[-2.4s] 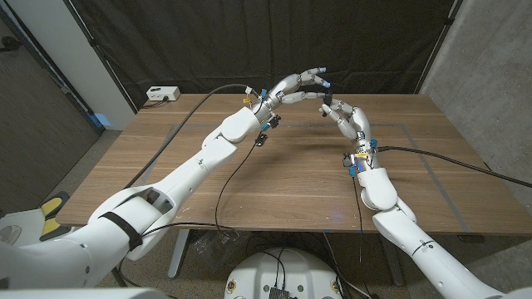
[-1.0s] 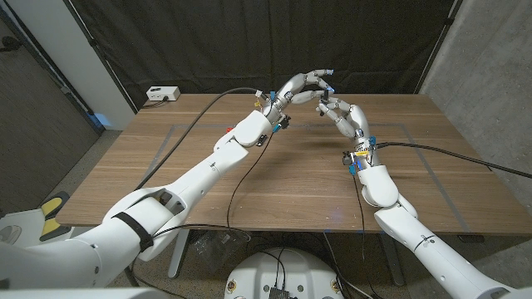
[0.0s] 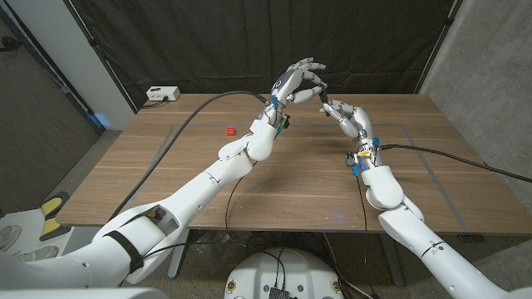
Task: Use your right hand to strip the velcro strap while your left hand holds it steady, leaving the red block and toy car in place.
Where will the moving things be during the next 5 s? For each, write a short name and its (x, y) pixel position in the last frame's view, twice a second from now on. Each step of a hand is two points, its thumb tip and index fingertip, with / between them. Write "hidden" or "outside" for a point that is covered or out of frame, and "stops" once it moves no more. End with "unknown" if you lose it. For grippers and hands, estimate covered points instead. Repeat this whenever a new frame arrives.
black velcro strap: (324, 99) (330, 100) (331, 110) (331, 112) (330, 122) (327, 134) (324, 125) (317, 113) (314, 102) (316, 100) (318, 99)
left robot hand: (321, 88)/(326, 86) (325, 99)/(327, 96) (328, 116)/(331, 108) (327, 120)/(328, 112) (326, 127)/(326, 119) (324, 132)/(324, 126) (321, 124)/(322, 119) (315, 113)/(320, 112) (312, 103)/(320, 106) stops
right robot hand: (324, 105)/(321, 110) (331, 105)/(327, 111) (336, 100)/(332, 106) (339, 95)/(335, 103) (344, 87)/(339, 96) (348, 80)/(342, 90) (346, 81)/(341, 87) (340, 86)/(338, 87) (334, 94)/(337, 91) (325, 103)/(335, 92) (312, 107)/(326, 92)

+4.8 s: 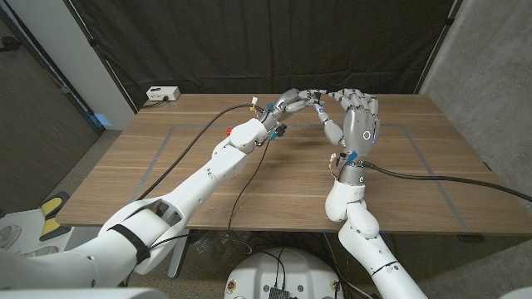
black velcro strap: (318, 99) (318, 99) (319, 100) (319, 100) (320, 102) (321, 105) (323, 108) (323, 108) (322, 109) (322, 114) (322, 119)
left robot hand: (314, 101)/(322, 102) (314, 101)/(322, 104) (315, 102)/(323, 104) (315, 102)/(323, 105) (316, 104)/(324, 105) (316, 107)/(324, 107) (317, 110)/(325, 108) (318, 111)/(324, 109) (318, 112)/(323, 109) (319, 114)/(321, 112) (319, 117)/(320, 115)
right robot hand: (317, 105)/(327, 94) (305, 110)/(323, 88) (311, 109)/(321, 92) (318, 108)/(319, 96) (317, 109)/(318, 98) (313, 109)/(317, 102) (312, 106)/(316, 102) (316, 103)/(318, 100) (323, 98)/(322, 96) (332, 91)/(332, 89) (341, 83)/(343, 82)

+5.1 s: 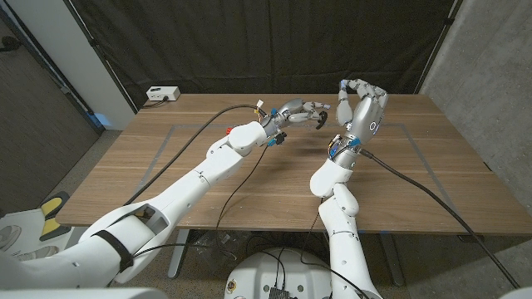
black velcro strap: (322, 120) (319, 115) (315, 108) (315, 100) (318, 95) (319, 96) (321, 97) (322, 98) (320, 100) (319, 102) (322, 108)
left robot hand: (319, 117)/(320, 115) (317, 114)/(318, 112) (312, 107)/(316, 108) (312, 100)/(315, 100) (314, 96)/(318, 94) (316, 96)/(319, 95) (317, 97)/(321, 96) (317, 99)/(321, 98) (316, 102)/(320, 100) (316, 105)/(318, 101) (319, 108)/(317, 104)
right robot hand: (343, 82)/(344, 81) (344, 82)/(345, 83) (340, 87)/(343, 89) (327, 94)/(335, 95) (316, 101)/(322, 101) (313, 101)/(321, 103) (317, 102)/(322, 103) (320, 102)/(323, 103) (322, 99)/(321, 101) (329, 95)/(324, 99) (335, 91)/(327, 97)

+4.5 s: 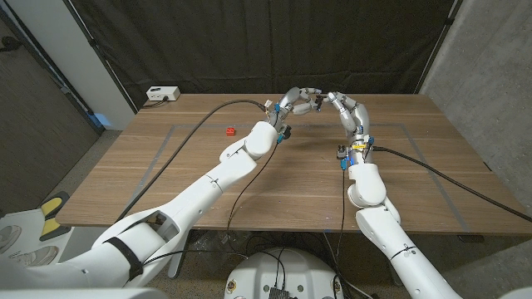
black velcro strap: (319, 102) (322, 108) (322, 106) (323, 104) (325, 101) (330, 101) (330, 104) (331, 107) (331, 110) stops
left robot hand: (316, 105)/(318, 101) (319, 108)/(317, 104) (320, 106)/(317, 102) (320, 105)/(319, 99) (322, 104)/(325, 99) (325, 104)/(331, 102) (326, 107)/(331, 104) (327, 109)/(331, 106) stops
right robot hand: (330, 95)/(324, 99) (335, 91)/(327, 97) (337, 99)/(336, 95) (347, 109)/(354, 101) (351, 108)/(367, 98) (328, 107)/(339, 96) (328, 108)/(336, 97) (328, 110)/(333, 97) (328, 110)/(331, 97) stops

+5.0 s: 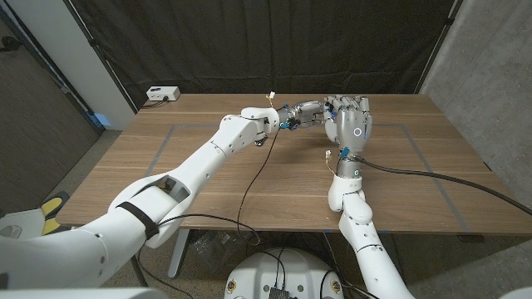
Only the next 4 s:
black velcro strap: (327, 111) (326, 109) (324, 107) (324, 107) (323, 108) (321, 109) (319, 109) (317, 108) (314, 108)
left robot hand: (325, 113)/(329, 108) (323, 110)/(328, 105) (322, 108)/(328, 103) (323, 107)/(329, 100) (325, 108)/(330, 96) (327, 111)/(332, 89) (327, 110)/(331, 81) (326, 106)/(324, 69) (316, 94)/(307, 62)
right robot hand: (327, 109)/(328, 100) (327, 104)/(328, 97) (327, 99)/(328, 95) (328, 94)/(330, 92) (330, 91)/(332, 91) (330, 90)/(333, 90) (330, 88)/(334, 88) (328, 88)/(332, 88) (324, 86)/(330, 87)

